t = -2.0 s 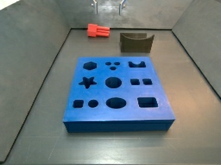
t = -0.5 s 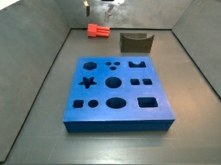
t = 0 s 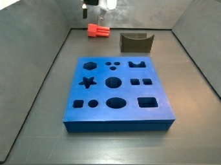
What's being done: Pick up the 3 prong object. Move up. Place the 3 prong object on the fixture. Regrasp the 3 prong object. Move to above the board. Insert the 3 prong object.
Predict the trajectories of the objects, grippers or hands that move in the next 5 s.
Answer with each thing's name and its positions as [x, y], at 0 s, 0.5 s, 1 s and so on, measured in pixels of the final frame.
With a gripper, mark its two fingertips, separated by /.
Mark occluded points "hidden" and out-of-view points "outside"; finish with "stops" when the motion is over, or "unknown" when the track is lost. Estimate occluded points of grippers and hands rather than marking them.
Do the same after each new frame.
red three-prong peg: [98, 31] [98, 31] [98, 31] [98, 31] [98, 31] [98, 31] [98, 31] [98, 31] [97, 31] [97, 26] [97, 17]
gripper: [100, 26]/[86, 20] [94, 30]/[85, 23] [88, 30]/[83, 22] [89, 30]/[87, 23] [91, 38]/[91, 30] [90, 39]/[92, 31] [91, 37]/[92, 33] [90, 36]/[91, 33] [90, 37]/[91, 33] [90, 32]/[91, 29] [89, 23]/[90, 20]

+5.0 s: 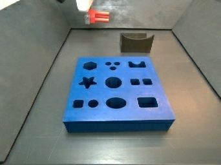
red three-prong peg: [97, 17] hidden hidden hidden hidden hidden hidden hidden hidden [138, 8] [137, 22]
gripper: [89, 23]/[90, 20] [89, 14]/[90, 12] [88, 2]/outside outside outside outside outside [138, 3]/[127, 5] [145, 4]/[134, 5] [144, 12]/[134, 12] [143, 30]/[133, 29]

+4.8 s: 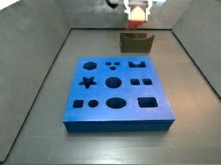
red three-prong peg: [136, 18] [137, 28] [136, 33] stops
gripper: [143, 22]/[133, 22] [143, 34]/[134, 33] [148, 34]/[130, 34] [152, 24]/[130, 23] [156, 6]/[132, 5] [159, 2]/outside [158, 2]/outside [157, 2]/outside outside outside outside

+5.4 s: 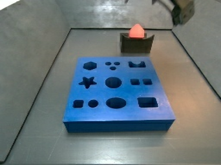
red three-prong peg: [136, 34] [136, 34] [136, 34] [136, 34] [141, 26] [147, 15] [154, 4] [157, 0] hidden hidden hidden
gripper: [151, 5]/[127, 4] [147, 21]/[125, 20] [145, 33]/[125, 33] [146, 37]/[126, 37] [143, 33]/[133, 33] [150, 20]/[141, 20] [160, 3]/[149, 4] outside outside outside outside

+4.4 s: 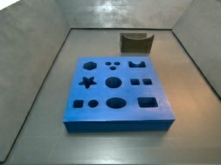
red three-prong peg: hidden hidden hidden [109, 0] [107, 1] [111, 4] [112, 13] [113, 23] [113, 33] [112, 42] [112, 47]
gripper: outside outside outside outside outside outside [122, 5]/[106, 4] [122, 23]/[108, 20] [121, 36]/[111, 32] [118, 43]/[110, 39] [118, 49]/[109, 44]

